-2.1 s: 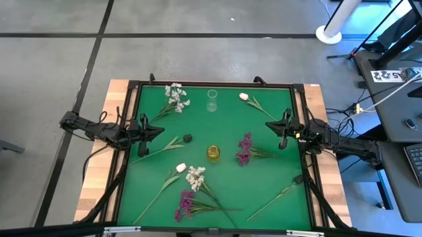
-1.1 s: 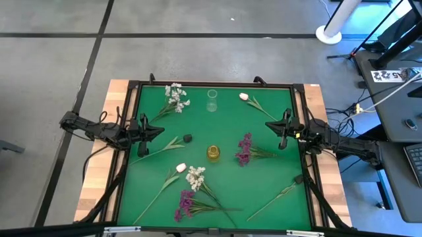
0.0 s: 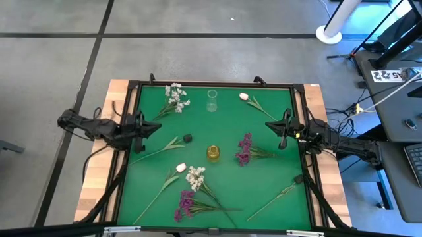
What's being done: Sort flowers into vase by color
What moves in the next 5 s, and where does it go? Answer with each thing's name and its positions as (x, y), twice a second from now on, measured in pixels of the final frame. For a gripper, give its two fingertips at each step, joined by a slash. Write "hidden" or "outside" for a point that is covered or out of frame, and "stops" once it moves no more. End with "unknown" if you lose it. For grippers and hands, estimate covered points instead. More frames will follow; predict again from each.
black tulip: (166, 147) (166, 147) (166, 147) (166, 147) (166, 148) (166, 148) (166, 148) (167, 145) (175, 134) (194, 134) (214, 134)
robot's left gripper: (162, 126)/(162, 126) (168, 136)/(168, 136) (160, 141)/(161, 142) (169, 146)/(171, 151) (164, 143)/(166, 147) (165, 148)/(167, 153) (166, 145)/(167, 149) (166, 149)/(166, 149) (177, 135)/(177, 135) (194, 120)/(194, 120) (214, 139)/(214, 139)

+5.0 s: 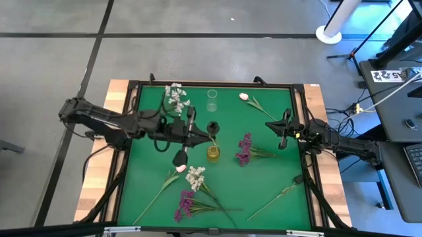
robot's left gripper: (214, 139)/(214, 139) (207, 134)/(207, 134) (209, 136)/(209, 136) (213, 136)/(213, 138) (213, 133)/(214, 138) (201, 131)/(202, 140) (174, 120)/(179, 127) (163, 110)/(169, 116) (167, 108)/(173, 115) (168, 110)/(173, 117) (157, 107)/(163, 112)
robot's right gripper: (266, 124)/(266, 124) (266, 124)/(266, 123) (266, 124)/(266, 124) (266, 124)/(266, 124) (266, 124)/(266, 124) (266, 124)/(266, 123) (266, 124)/(266, 123) (266, 124)/(266, 124) (271, 121)/(271, 120) (270, 119)/(270, 119) (256, 118)/(256, 117)

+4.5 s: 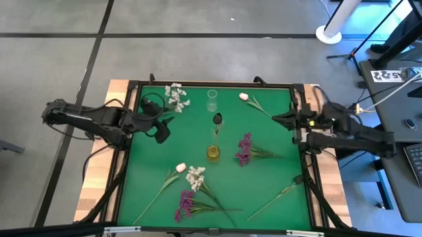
white flower bunch: (171, 104) (171, 104) (171, 104) (171, 103) (174, 100) (184, 87) (187, 68) (195, 63) (203, 56) (208, 62) (213, 68)
robot's left gripper: (168, 110)/(173, 117) (157, 107)/(163, 112) (157, 113)/(162, 118) (157, 114)/(161, 119) (159, 116)/(159, 116) (177, 102)/(177, 102) (191, 92)/(191, 92) (198, 81)/(198, 81) (209, 75)/(209, 75) (209, 78)/(210, 78) (214, 87)/(214, 87)
robot's right gripper: (270, 119)/(270, 119) (256, 118)/(256, 117) (255, 122)/(255, 116) (255, 124)/(255, 116) (255, 124)/(256, 116) (255, 124)/(256, 116) (251, 126)/(252, 118) (248, 117)/(249, 109) stops

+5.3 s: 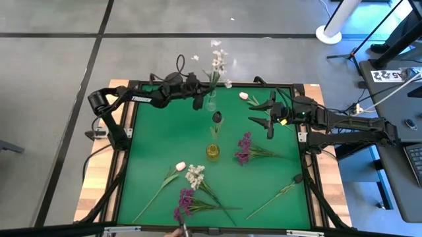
white flower bunch: (216, 71) (221, 76) (222, 78) stops
pink tulip: (260, 108) (260, 108) (260, 108) (260, 108) (260, 108) (261, 108) (261, 110) (262, 112) (255, 99) (261, 78) (254, 81)
robot's left gripper: (214, 88)/(214, 90) (211, 90)/(213, 95) (191, 87)/(194, 95) (187, 109)/(187, 118) (187, 118)/(187, 128) stops
robot's right gripper: (248, 118)/(249, 109) (248, 118)/(249, 109) (258, 116)/(262, 109) (264, 113)/(269, 108) (263, 112)/(268, 108) (263, 113)/(267, 109) (264, 114)/(265, 112) (266, 117)/(266, 117) (261, 108)/(261, 108) (259, 90)/(259, 90) (244, 92)/(244, 92)

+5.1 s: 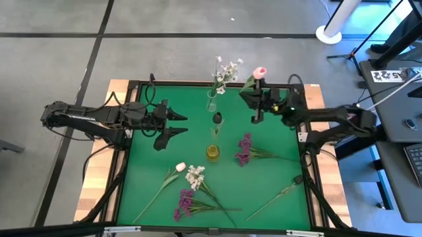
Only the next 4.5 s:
pink tulip: (251, 83) (231, 80) (219, 79) (213, 82) (209, 86) (206, 92) (206, 95) stops
robot's right gripper: (239, 92)/(239, 92) (219, 89)/(219, 89) (215, 83)/(215, 83) (212, 87)/(212, 87) (211, 93)/(211, 92) (212, 94)/(213, 90) (228, 91)/(230, 84) (247, 131)/(246, 125) (258, 153)/(259, 147) (265, 158)/(267, 148)

